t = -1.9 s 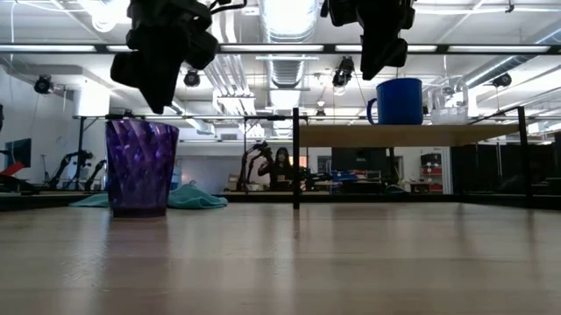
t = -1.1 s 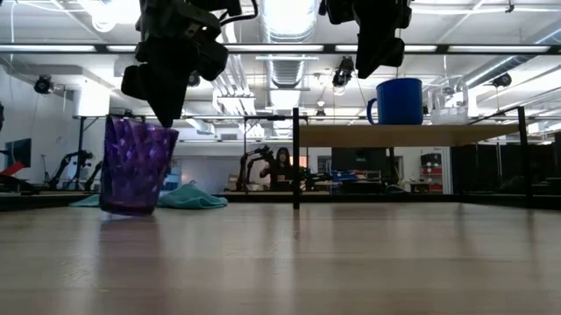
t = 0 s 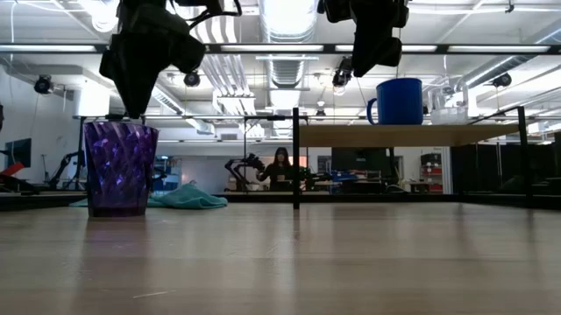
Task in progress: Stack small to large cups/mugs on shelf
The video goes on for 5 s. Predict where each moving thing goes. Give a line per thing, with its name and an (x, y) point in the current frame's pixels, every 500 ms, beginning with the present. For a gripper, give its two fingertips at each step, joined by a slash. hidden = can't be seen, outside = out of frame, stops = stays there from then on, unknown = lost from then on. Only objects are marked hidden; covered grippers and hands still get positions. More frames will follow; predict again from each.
purple faceted plastic cup: (120, 168) (120, 168) (120, 169) (120, 169) (123, 166) (137, 154) (238, 72) (278, 61) (302, 65) (313, 74) (316, 72)
robot's left gripper: (133, 114)/(138, 110) (132, 125)/(136, 122) (137, 122)/(141, 118) (131, 129)/(135, 126) (129, 137)/(133, 135) (142, 118)/(142, 118) (225, 32)/(225, 32) (269, 31)/(269, 31) (289, 45)/(289, 45) (298, 56)/(298, 56) (304, 60)/(304, 60)
robot's right gripper: (356, 68)/(357, 75) (355, 68)/(356, 74) (350, 66)/(352, 72) (345, 63)/(347, 70) (343, 62)/(344, 69) (343, 62)/(345, 69) (377, 40)/(377, 48) (378, 29)/(378, 37) (386, 36)/(386, 43) (391, 48)/(391, 53) (364, 44)/(364, 45)

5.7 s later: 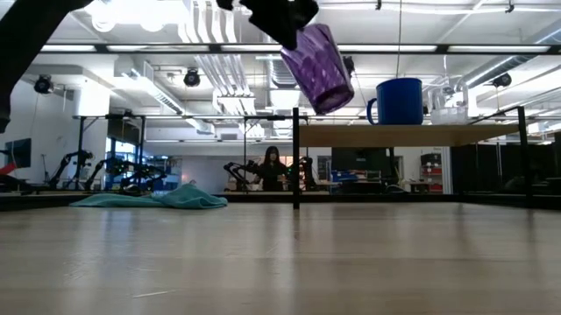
purple faceted plastic cup: (319, 69) (318, 58) (317, 47) (296, 87) (319, 109) (319, 134) (320, 149) (321, 161) (325, 160) (342, 159) (344, 166)
robot's left gripper: (289, 47)/(289, 47) (287, 9)/(287, 9) (283, 26)/(283, 26) (270, 53)/(270, 53) (291, 85)/(291, 85) (294, 100)/(294, 100) (289, 121)/(289, 121) (291, 128)/(291, 128) (298, 126)/(298, 126) (317, 120)/(313, 118) (319, 114)/(315, 112)
robot's right gripper: outside outside outside (355, 6)/(346, 12) (401, 3)/(392, 12) outside outside outside outside stops

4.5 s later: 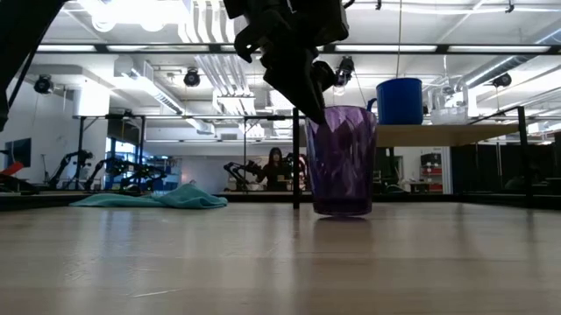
purple faceted plastic cup: (342, 159) (344, 166) (345, 166) (345, 166) (345, 166) (345, 166) (345, 166) (349, 165) (348, 159) (330, 72) (339, 79)
robot's left gripper: (317, 120)/(313, 118) (319, 114)/(315, 112) (280, 49)/(275, 43) outside outside (255, 3)/outside outside outside outside outside outside
robot's right gripper: outside outside (410, 2)/(402, 12) (374, 46)/(365, 53) (371, 77)/(362, 81) (371, 99)/(361, 102) (375, 120)/(364, 121) (375, 127)/(365, 128) (362, 123)/(362, 123) (337, 41)/(337, 41) (337, 48)/(337, 48)

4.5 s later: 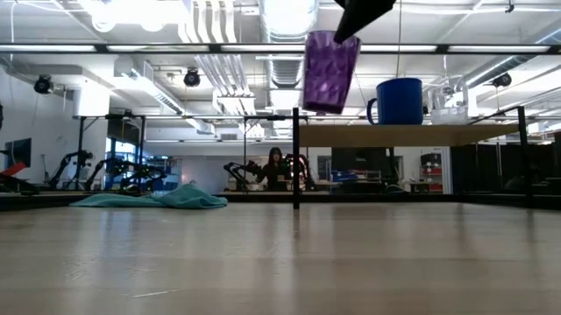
purple faceted plastic cup: (330, 72) (339, 79) (340, 86) (333, 91) (331, 94) stops
robot's right gripper: (337, 41)/(337, 41) (337, 48)/(337, 48) (337, 63)/(337, 63) (333, 72)/(333, 72) (328, 71)/(328, 71) (322, 78)/(322, 78) (326, 83)/(327, 85) (328, 73)/(329, 76) (344, 24)/(345, 28) outside outside

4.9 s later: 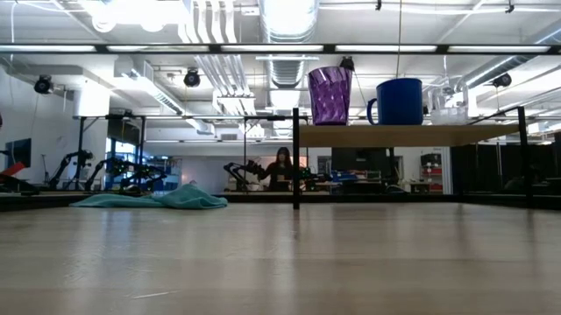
robot's left gripper: outside outside outside (131, 18)/(130, 11) (130, 49)/(130, 43) (133, 66)/(133, 61) (145, 87)/(145, 81) (147, 93)/(148, 88) (144, 88)/(143, 82) (134, 84)/(130, 78) (135, 86)/(130, 80)
robot's right gripper: outside outside outside outside/(435, 6) (447, 20)/(441, 29) (446, 40)/(441, 49) (445, 44)/(440, 53) (443, 65)/(439, 73) stops

